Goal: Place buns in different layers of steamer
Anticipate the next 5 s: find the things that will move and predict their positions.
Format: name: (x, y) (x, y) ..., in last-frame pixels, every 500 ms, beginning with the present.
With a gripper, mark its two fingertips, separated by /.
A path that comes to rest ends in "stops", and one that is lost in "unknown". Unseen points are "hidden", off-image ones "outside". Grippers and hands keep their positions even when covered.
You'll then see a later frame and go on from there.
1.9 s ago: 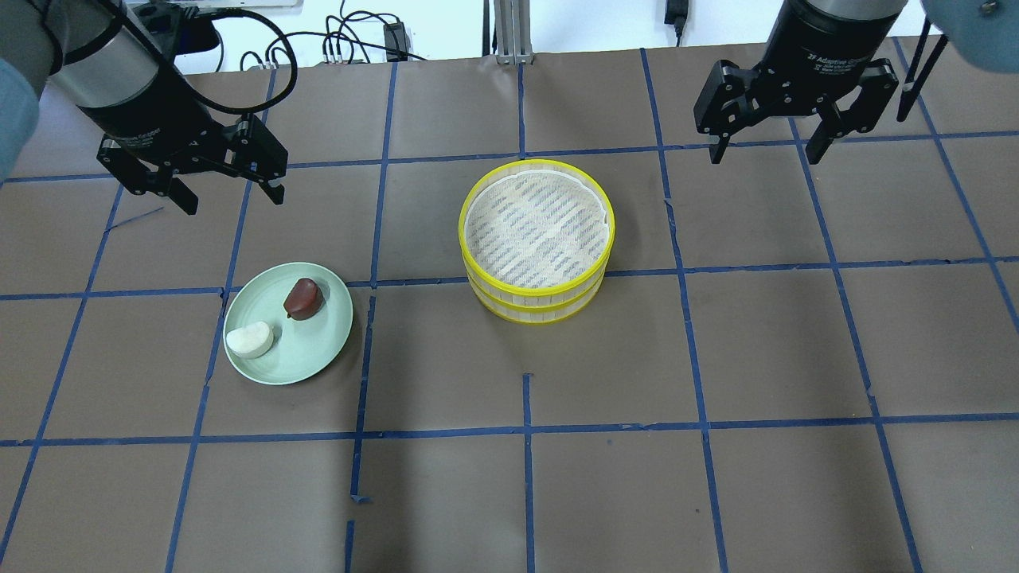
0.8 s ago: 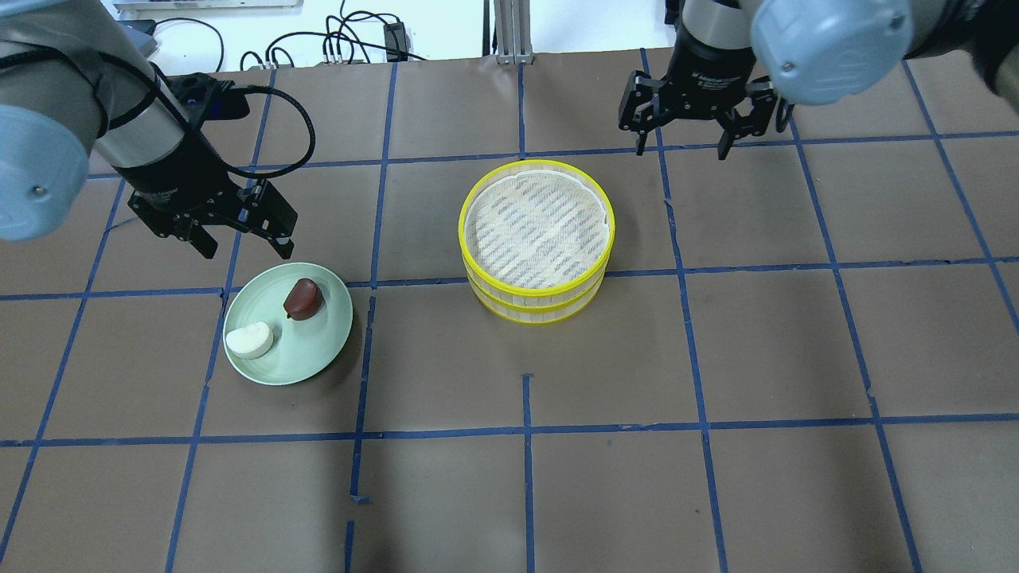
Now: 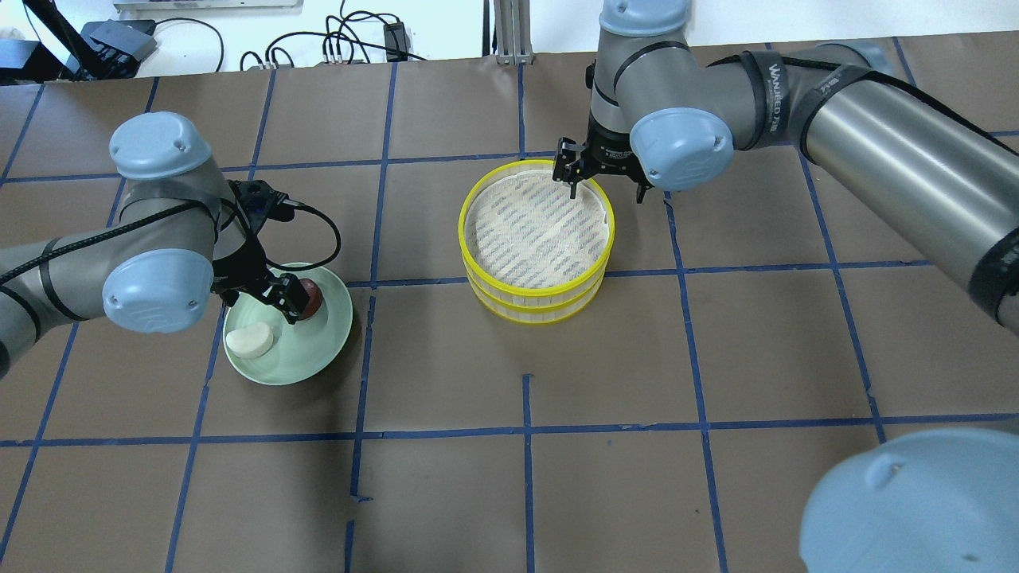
white bun: (248, 339) (248, 339) (248, 339) (248, 341) (248, 341) (245, 315) (272, 248) (374, 213) (513, 205) (538, 226) (565, 229)
yellow-rimmed steamer layer with cloth liner: (537, 234) (537, 234) (537, 234) (556, 214) (589, 184) (671, 140) (695, 145) (699, 155) (697, 161) (694, 162) (658, 159)
robot's left gripper: (236, 303)/(292, 317) (216, 312)/(269, 330) (223, 316)/(273, 335) (227, 321)/(275, 338) (245, 339)/(261, 345) (240, 315)/(244, 316) (284, 226)/(288, 227) (418, 204)/(421, 204) (518, 200)/(523, 198) (511, 208)/(549, 188) (398, 237)/(455, 235)
robot's right gripper: (576, 192)/(636, 196) (577, 207)/(634, 212) (594, 216)/(616, 219) (609, 220)/(615, 221) (666, 189)/(673, 190) (763, 136)/(770, 137) (776, 147)/(783, 147) (777, 154)/(784, 154) (776, 158)/(783, 158) (775, 159)/(782, 159) (740, 162)/(747, 163)

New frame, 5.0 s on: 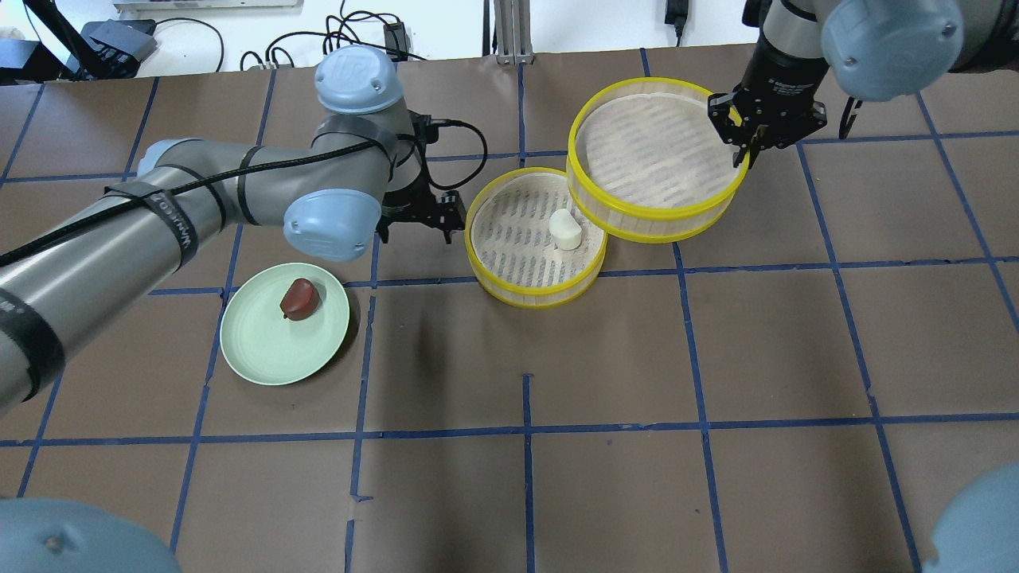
brown bun: (299, 299) (299, 299) (299, 299) (298, 296) (296, 291) (289, 269) (311, 232) (367, 199) (400, 182) (467, 157) (516, 147)
yellow-rimmed steamer layer with cloth liner: (658, 159) (580, 181) (544, 196) (539, 205) (536, 211) (532, 213) (533, 213) (536, 217) stops
robot's left gripper: (395, 237)/(453, 235) (281, 283)/(340, 285) (271, 299)/(326, 305) (277, 297)/(330, 304) (288, 297)/(320, 301) (285, 264)/(291, 265) (319, 219)/(324, 219) (364, 192)/(370, 192) (435, 160)/(441, 160) (479, 144)/(484, 144) (521, 142)/(526, 143)
robot's right gripper: (739, 162)/(746, 163) (650, 188)/(657, 189) (615, 203)/(621, 204) (613, 216)/(620, 217) (612, 221)/(618, 222) (600, 225)/(606, 227) (606, 226)/(612, 227) (608, 229)/(614, 230) (601, 229)/(621, 235) (639, 162)/(702, 175) (704, 124)/(787, 135)

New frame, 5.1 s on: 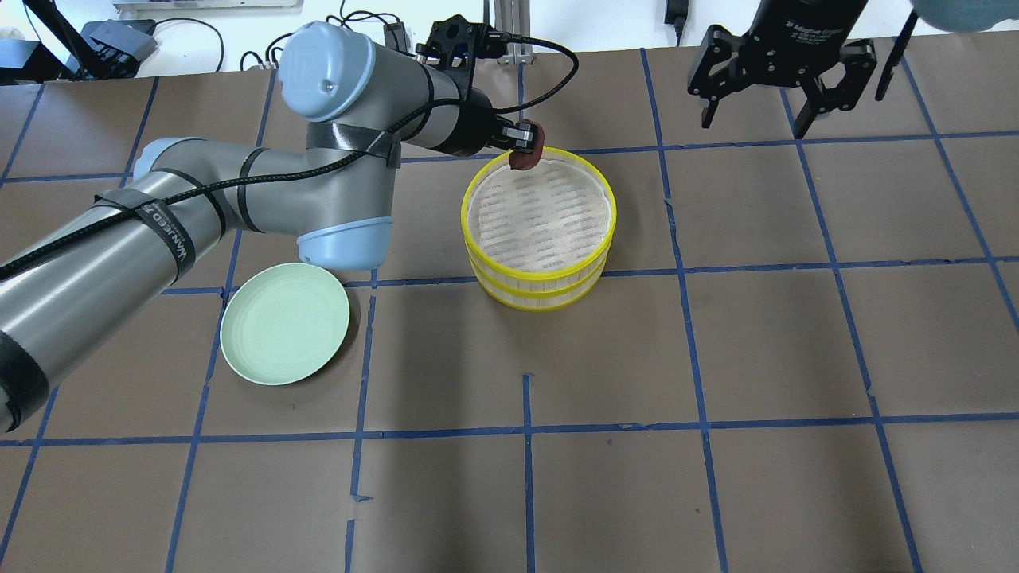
brown bun: (525, 148) (545, 161) (526, 178) (498, 193) stops
robot's left gripper: (524, 144)/(533, 145) (503, 150)/(552, 154) (500, 154)/(555, 159) (496, 138)/(550, 153) (441, 133)/(498, 147) (307, 185)/(375, 193) (208, 225)/(283, 226) (189, 227)/(268, 230) (200, 222)/(278, 223) (218, 226)/(294, 226) (220, 227)/(296, 228)
robot's right gripper: (712, 125)/(799, 135) (707, 146)/(796, 151) (704, 157)/(791, 158) (703, 158)/(791, 158) (703, 157)/(791, 157) (702, 158)/(790, 159) (696, 161)/(783, 162) stops

